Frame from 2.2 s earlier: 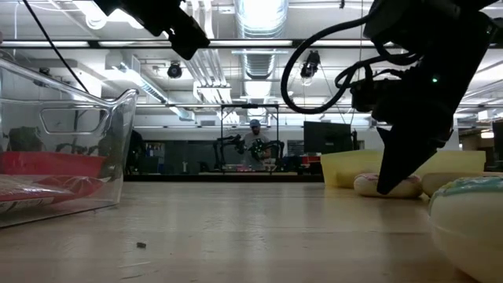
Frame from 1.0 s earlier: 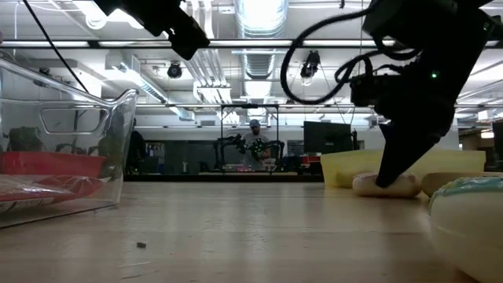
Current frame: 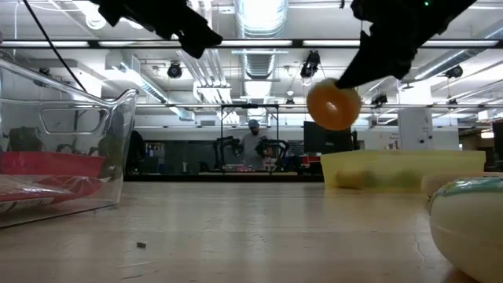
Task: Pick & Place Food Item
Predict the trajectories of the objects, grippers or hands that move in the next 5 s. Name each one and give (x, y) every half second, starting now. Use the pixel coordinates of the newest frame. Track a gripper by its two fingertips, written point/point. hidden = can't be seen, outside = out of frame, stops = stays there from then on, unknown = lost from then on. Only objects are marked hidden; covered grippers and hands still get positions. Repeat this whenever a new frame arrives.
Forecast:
pink frosted toy donut: (334, 105) (296, 44) (275, 21) (261, 17) (247, 13) (245, 13) stops
robot's left gripper: (222, 41)/(207, 26) (229, 45)/(215, 35) (234, 32)/(222, 23) (235, 28)/(223, 19) (235, 27)/(224, 19) (238, 22)/(227, 14) (243, 24)/(232, 16) (240, 23)/(235, 19) stops
robot's right gripper: (338, 88)/(339, 89) (307, 29)/(307, 31) (288, 7)/(288, 8) (265, 8)/(265, 10) outside/(260, 1) outside outside outside/(257, 0) (257, 1)/(257, 3) outside/(258, 6) outside/(258, 10)

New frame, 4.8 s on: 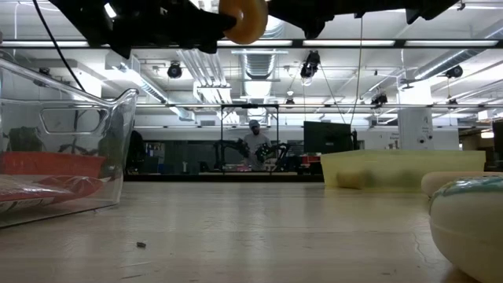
pink frosted toy donut: (243, 15) (243, 15) (242, 14) (215, 27) (177, 55) (121, 89) (80, 115) (66, 145) stops
robot's left gripper: (239, 24)/(236, 22) (239, 24)/(236, 22) (238, 24)/(235, 21) (214, 28)/(212, 26) (163, 65)/(166, 65) (103, 83)/(106, 85) (73, 103)/(74, 105) (60, 136)/(60, 138) (60, 137)/(61, 139) stops
robot's right gripper: outside/(258, 9) outside/(258, 12) outside/(259, 14) outside/(263, 15) outside/(265, 15) outside/(266, 19) stops

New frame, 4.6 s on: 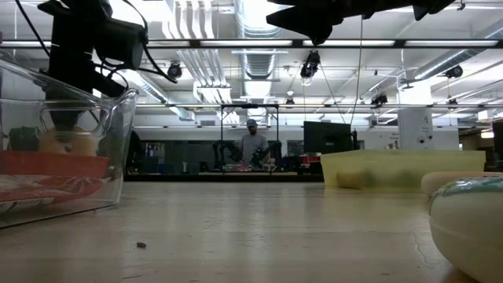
robot's left gripper: (64, 137)/(64, 139) (63, 137)/(64, 139) (65, 137)/(67, 140) (66, 136)/(69, 142) (66, 135)/(68, 142) (74, 132)/(74, 138) (137, 112)/(140, 114) (179, 95)/(182, 95) (210, 67)/(206, 62) (219, 66)/(215, 63) (223, 63)/(220, 61)
robot's right gripper: (265, 0)/(266, 21) (265, 0)/(266, 21) (265, 1)/(266, 21) (265, 0)/(266, 21) (265, 0)/(266, 21) (265, 0)/(266, 21) (265, 0)/(266, 21) outside/(266, 21) outside/(266, 21) outside/(266, 24) (324, 90)/(343, 114)

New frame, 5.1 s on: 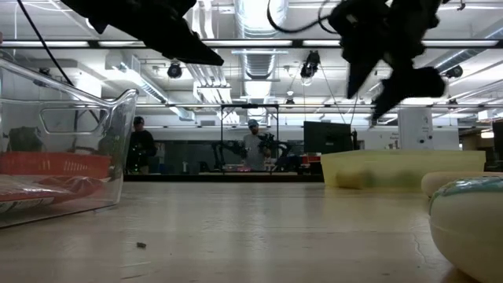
chocolate frosted toy donut: (462, 186) (462, 186) (462, 186) (462, 186) (462, 186) (460, 186) (452, 180) (414, 137) (348, 50) (309, 37) (255, 2)
robot's right gripper: (347, 99)/(371, 119) (410, 102)/(446, 118) (429, 131)/(467, 143) (429, 163)/(469, 173) (440, 192)/(480, 197) (447, 191)/(472, 195) (450, 192)/(470, 194) (378, 138)/(390, 145) (301, 24)/(310, 28) (298, 40)/(305, 41) outside

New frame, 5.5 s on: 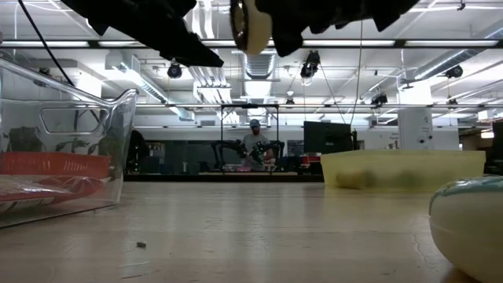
chocolate frosted toy donut: (251, 21) (254, 17) (257, 12) (259, 9) stops
robot's left gripper: (223, 65)/(218, 60) (228, 53)/(223, 49) (230, 49)/(225, 43) (233, 18)/(223, 9) (253, 33)/(245, 25) (253, 29)/(244, 20) (247, 19)/(233, 7) (250, 25)/(240, 14) (251, 18)/(242, 7) (249, 15)/(245, 10) (245, 10)/(244, 9)
robot's right gripper: (253, 8)/(247, 18) outside outside (263, 3)/(256, 9) stops

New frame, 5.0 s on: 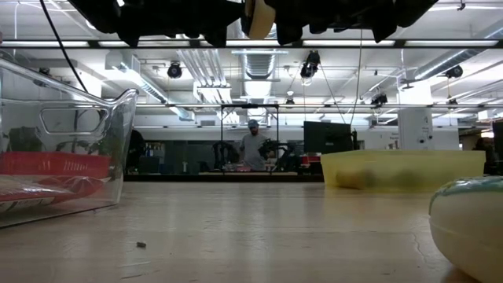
robot's left gripper: (245, 10)/(244, 9) (244, 10)/(244, 10) (246, 13)/(242, 9) (248, 14)/(239, 5) (250, 13)/(237, 2) (254, 11)/(248, 1) (251, 24)/(243, 14) (248, 6)/outside (257, 18)/(247, 9) (258, 24)/(252, 17) (257, 22)/(249, 14)

